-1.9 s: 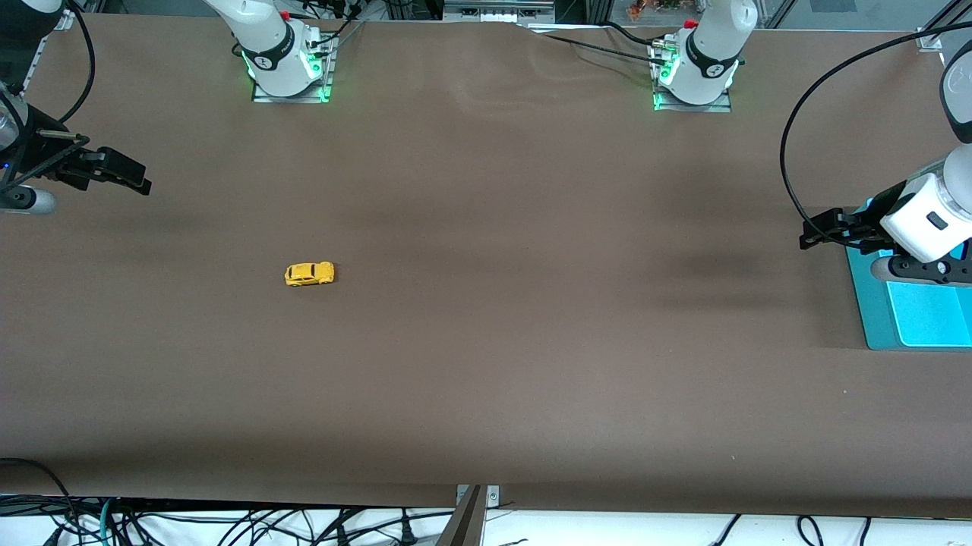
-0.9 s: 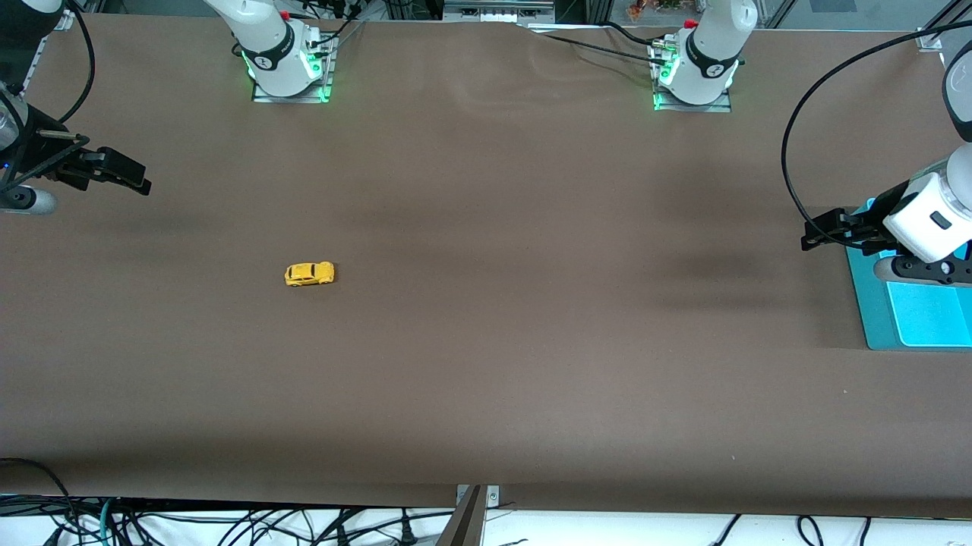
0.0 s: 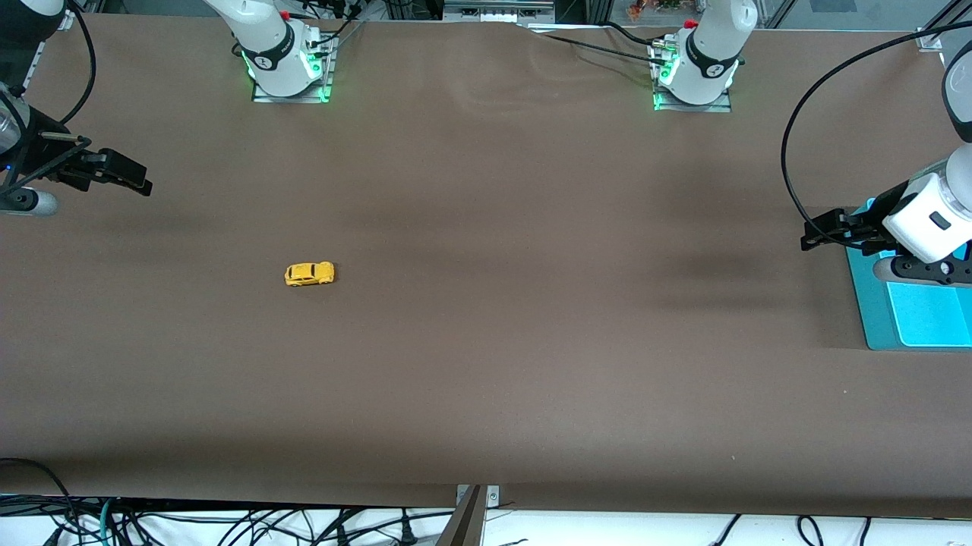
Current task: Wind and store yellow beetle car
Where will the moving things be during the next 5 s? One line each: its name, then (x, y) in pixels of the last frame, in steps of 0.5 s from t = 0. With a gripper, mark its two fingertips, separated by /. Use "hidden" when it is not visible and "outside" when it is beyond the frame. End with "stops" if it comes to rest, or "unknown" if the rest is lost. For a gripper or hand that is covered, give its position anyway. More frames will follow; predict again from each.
yellow beetle toy car: (310, 273) (310, 273) (310, 273) (310, 273) (310, 273) (310, 273) (310, 273) (310, 273) (293, 270) (272, 267) (246, 264)
robot's left gripper: (806, 245)/(863, 250) (805, 245)/(863, 250) (804, 246)/(861, 251) (804, 247)/(861, 252) (796, 241)/(853, 258) (795, 239)/(849, 264) (797, 237)/(850, 267) (806, 234)/(851, 273) (802, 237)/(844, 277) (798, 239)/(836, 280) (795, 240)/(832, 282)
robot's right gripper: (90, 186)/(146, 190) (94, 188)/(150, 192) (103, 192)/(159, 193) (168, 229)/(213, 202) (247, 276)/(268, 234) (296, 287)/(301, 249) (308, 293)/(309, 258) (305, 287)/(305, 270) (296, 281)/(296, 263) (264, 278)/(266, 260) (227, 273)/(231, 255)

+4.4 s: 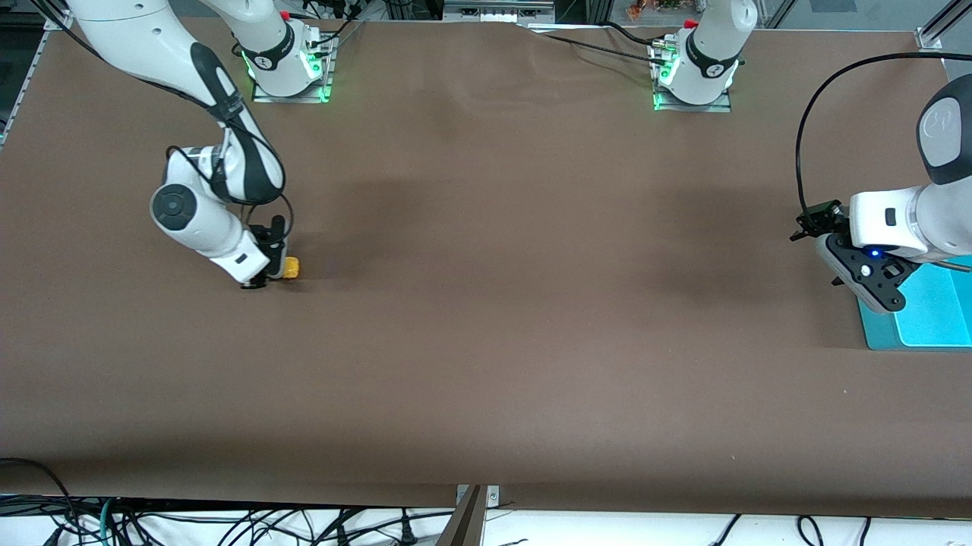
yellow beetle toy car: (275, 267) (248, 264) (222, 262) (197, 259) (181, 256) (169, 253) (200, 252) (275, 251) (398, 249) (520, 247) (566, 247)
robot's left gripper: (798, 239)/(837, 280) (795, 239)/(832, 282) (794, 240)/(830, 283) (789, 241)/(824, 284) (782, 243)/(815, 286) (776, 247)/(806, 290) (776, 249)/(804, 292) (778, 247)/(804, 292) (778, 247)/(803, 291) (777, 251)/(794, 296) (734, 253)/(744, 296)
robot's right gripper: (269, 278)/(271, 260) (230, 274)/(234, 256) (206, 270)/(210, 252) (188, 268)/(191, 251) (171, 266)/(174, 248) (160, 263)/(163, 246) (156, 268)/(161, 232) (146, 276)/(151, 236) (153, 291)/(172, 250) (156, 284)/(190, 246) (165, 260)/(214, 231)

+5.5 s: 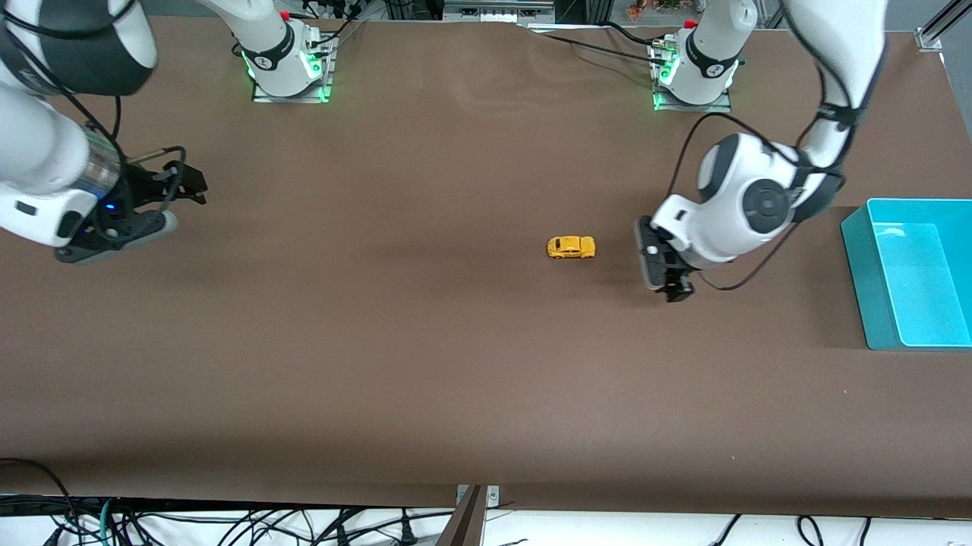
yellow beetle toy car: (571, 247) (571, 247) (571, 247) (571, 247) (571, 247) (570, 246) (576, 246) (628, 252) (738, 259) (848, 264) (928, 249)
robot's left gripper: (650, 250)/(658, 292) (581, 249)/(590, 289) (565, 247)/(573, 287) (572, 235)/(579, 273) (565, 225)/(572, 261) (567, 229)/(572, 256) (568, 235)/(572, 253) (613, 244)/(618, 262) (727, 260)/(731, 281) (859, 255)/(863, 276) (948, 238)/(953, 259)
robot's right gripper: (142, 219)/(199, 199) (94, 192)/(154, 184) (85, 181)/(144, 177) (83, 183)/(141, 181) stops

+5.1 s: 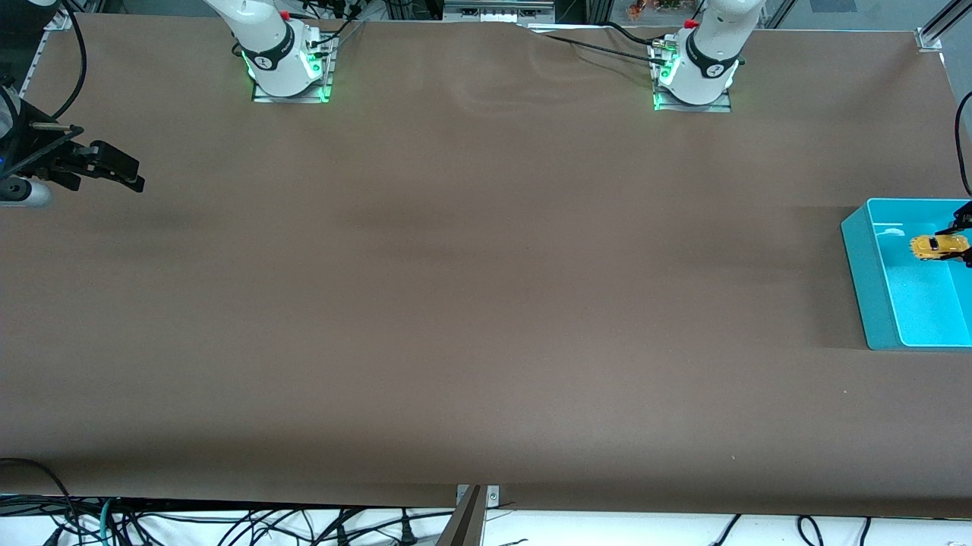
yellow beetle toy car: (939, 246) (917, 266) (909, 276) stops
robot's left gripper: (950, 238)/(956, 259) (927, 259)/(933, 278) (915, 268)/(921, 286) (913, 267)/(919, 286) (925, 254)/(938, 293) (940, 241)/(957, 284) (905, 264)/(947, 304) (857, 255)/(918, 277) (832, 233)/(893, 235) (812, 226)/(870, 230) (813, 225)/(870, 228)

